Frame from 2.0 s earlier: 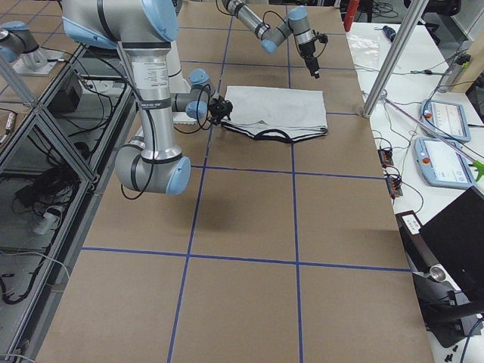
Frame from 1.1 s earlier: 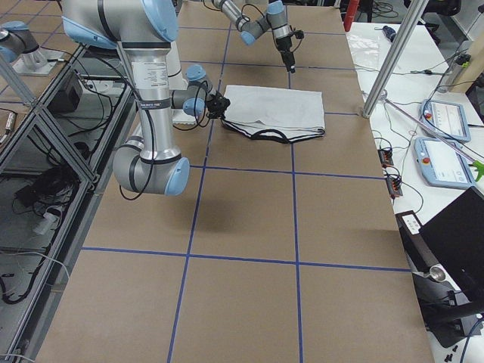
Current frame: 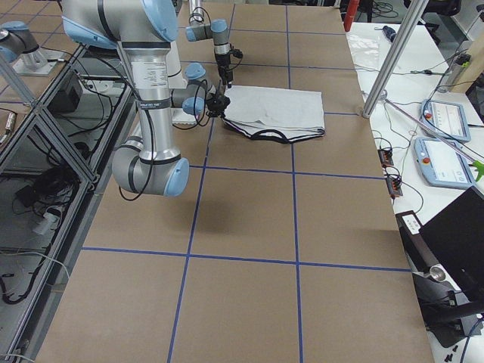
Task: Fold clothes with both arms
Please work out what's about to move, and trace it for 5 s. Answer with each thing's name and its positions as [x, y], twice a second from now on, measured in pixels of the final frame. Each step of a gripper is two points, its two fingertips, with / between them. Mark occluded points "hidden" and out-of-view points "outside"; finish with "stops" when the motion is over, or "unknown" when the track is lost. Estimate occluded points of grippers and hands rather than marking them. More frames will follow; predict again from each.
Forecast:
robot's left gripper: [225, 86]/[229, 89] [226, 87]/[228, 88] [224, 85]/[229, 88] [224, 85]/[229, 88] [225, 86]/[229, 89] [226, 89]/[228, 90] [227, 87]/[227, 87] [211, 75]/[211, 75] [231, 67]/[232, 67] [264, 70]/[264, 70] [284, 77]/[284, 77]
robot's right gripper: [224, 117]/[223, 117] [224, 116]/[223, 116] [224, 116]/[223, 117] [224, 117]/[223, 118] [224, 117]/[223, 118] [224, 117]/[223, 118] [223, 118]/[223, 118] [218, 111]/[218, 111] [241, 103]/[240, 103] [270, 104]/[269, 105] [291, 113]/[290, 113]

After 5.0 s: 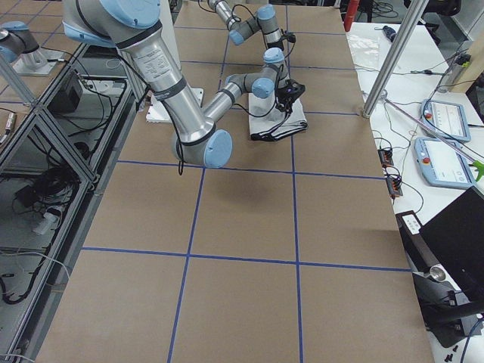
robot's left gripper: [284, 77]/[284, 77] [293, 79]/[294, 79] [303, 72]/[305, 74] [307, 63]/[310, 68] [309, 51]/[310, 56] [310, 46]/[311, 51] [311, 46]/[311, 51] [311, 46]/[312, 51] [311, 45]/[312, 50] [312, 44]/[312, 49] [317, 32]/[314, 39]
robot's right gripper: [290, 112]/[289, 113] [300, 117]/[299, 118] [317, 121]/[311, 131] [327, 131]/[321, 146] [303, 110]/[299, 120] [287, 100]/[286, 100] [282, 96]/[282, 96] [298, 106]/[298, 106] [323, 118]/[323, 118] [337, 125]/[337, 125] [344, 161]/[344, 161]

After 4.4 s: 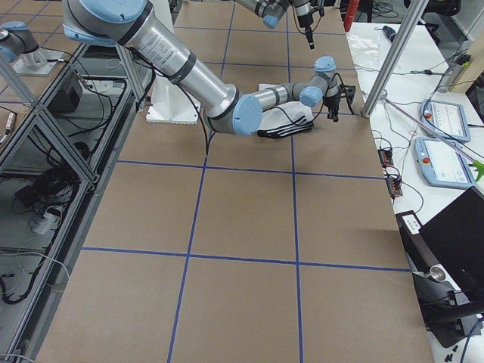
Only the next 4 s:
robot's left gripper: [311, 45]/[312, 50] [316, 36]/[314, 42] [319, 10]/[314, 17] outside outside outside outside stops
robot's right gripper: [335, 122]/[335, 122] [343, 153]/[343, 153] [346, 194]/[346, 194] [337, 200]/[340, 212] [320, 193]/[325, 218] [304, 194]/[311, 216] [294, 197]/[301, 219] [293, 200]/[297, 223] [291, 203]/[294, 226]

